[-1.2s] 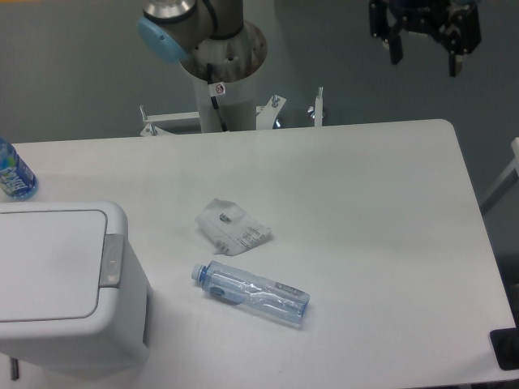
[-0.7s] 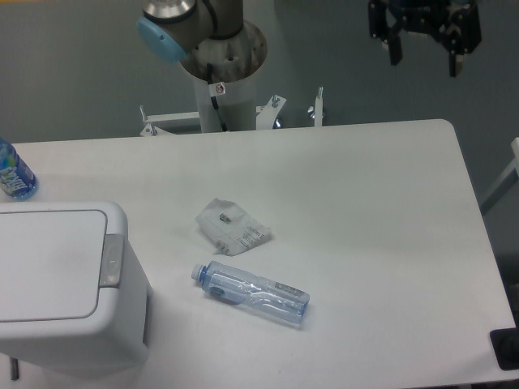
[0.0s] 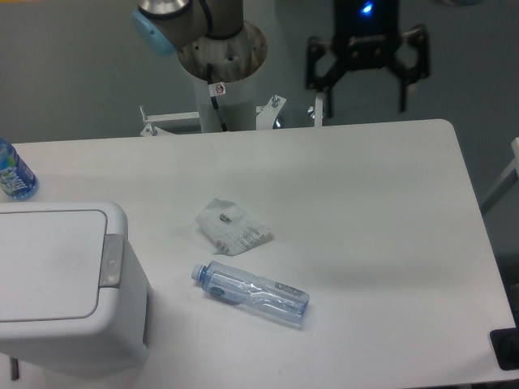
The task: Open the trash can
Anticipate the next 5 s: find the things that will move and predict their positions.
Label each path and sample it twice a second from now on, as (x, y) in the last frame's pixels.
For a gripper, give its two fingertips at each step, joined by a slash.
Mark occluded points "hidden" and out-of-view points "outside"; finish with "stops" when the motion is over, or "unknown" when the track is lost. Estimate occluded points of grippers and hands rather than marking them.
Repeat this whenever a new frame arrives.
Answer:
gripper: (403, 105)/(337, 112) (288, 169)/(223, 164) (209, 230)/(142, 222) (188, 251)/(123, 244) (181, 259)/(117, 252) (180, 262)/(116, 254) (179, 265)/(115, 258) (179, 266)/(116, 259) (179, 268)/(116, 261) (185, 261)/(114, 252) (332, 205)/(260, 218)

